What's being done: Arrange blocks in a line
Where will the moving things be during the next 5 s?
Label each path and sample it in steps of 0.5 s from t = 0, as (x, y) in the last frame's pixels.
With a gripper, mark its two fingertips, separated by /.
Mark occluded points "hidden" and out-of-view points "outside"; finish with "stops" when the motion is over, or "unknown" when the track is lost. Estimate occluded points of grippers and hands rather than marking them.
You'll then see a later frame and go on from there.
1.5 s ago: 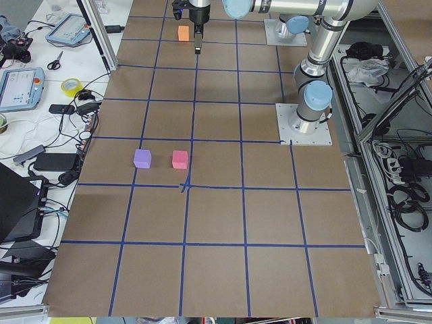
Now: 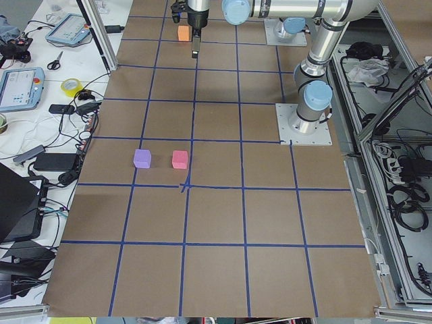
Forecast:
orange block: (184, 33) (184, 33) (184, 33) (184, 33) (184, 33) (184, 33) (181, 37) (176, 44) (172, 51) (172, 56) (173, 62)
robot's left gripper: (195, 59)/(195, 46) (196, 56)/(196, 41) (196, 58)/(197, 45) (195, 58)/(197, 45) (195, 57)/(197, 44) (195, 59)/(197, 45) (197, 59)/(199, 45) (198, 58)/(200, 44) (198, 62)/(200, 48) (195, 65)/(197, 52) (192, 67)/(194, 54)
robot's right gripper: outside (193, 10)/(194, 1) (185, 22)/(187, 13) (183, 29)/(184, 20) (182, 34)/(184, 25) (181, 37)/(183, 28) (178, 33)/(179, 27) (171, 35)/(174, 30) (167, 51)/(169, 46) (168, 63)/(169, 57) (170, 67)/(170, 61)

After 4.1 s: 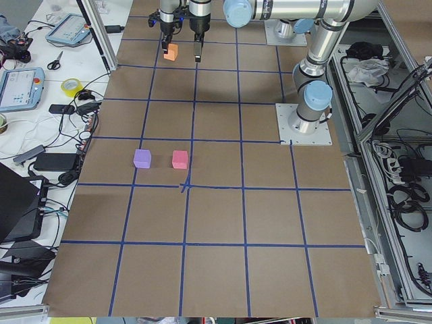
orange block: (171, 52) (172, 57) (173, 62) (174, 67) stops
robot's left gripper: (198, 62)/(200, 49) (194, 66)/(196, 52) (192, 67)/(194, 54) (191, 69)/(193, 55) (191, 68)/(193, 54) (191, 67)/(193, 53) (187, 69)/(189, 55) (175, 71)/(177, 58) (169, 68)/(171, 56) (170, 70)/(171, 58) (170, 73)/(172, 62)
robot's right gripper: (167, 54)/(169, 49) (168, 63)/(169, 58) (170, 68)/(170, 62) (171, 70)/(171, 64) (171, 71)/(171, 65) (170, 65)/(170, 56) (173, 35)/(174, 26) outside outside outside outside

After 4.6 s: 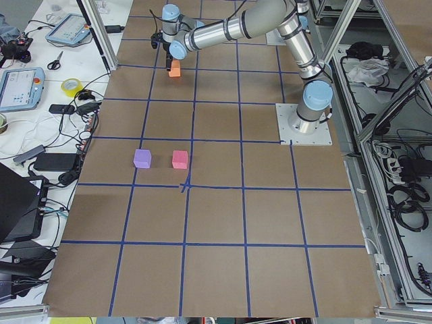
orange block: (174, 68) (172, 69) (171, 70) (164, 79) (156, 98) (156, 129) (157, 152) (158, 154) (160, 156) (161, 158) (163, 158)
robot's left gripper: (169, 71)/(171, 60) (171, 73)/(172, 63) (173, 73)/(174, 66) (163, 81)/(161, 74) (153, 103)/(152, 94) (152, 142)/(154, 132) (152, 159)/(154, 149) (155, 163)/(156, 153) (158, 163)/(159, 153) stops

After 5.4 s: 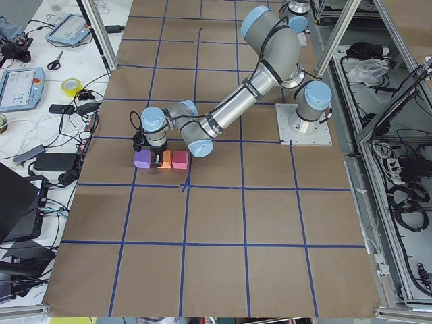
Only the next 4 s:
robot's left gripper: (161, 165)/(163, 155) (161, 166)/(162, 157) (160, 166)/(161, 156) (160, 166)/(162, 156) (157, 168)/(160, 152) (164, 137)/(167, 120) (184, 69)/(183, 55) (194, 43)/(194, 30) (196, 44)/(195, 31)

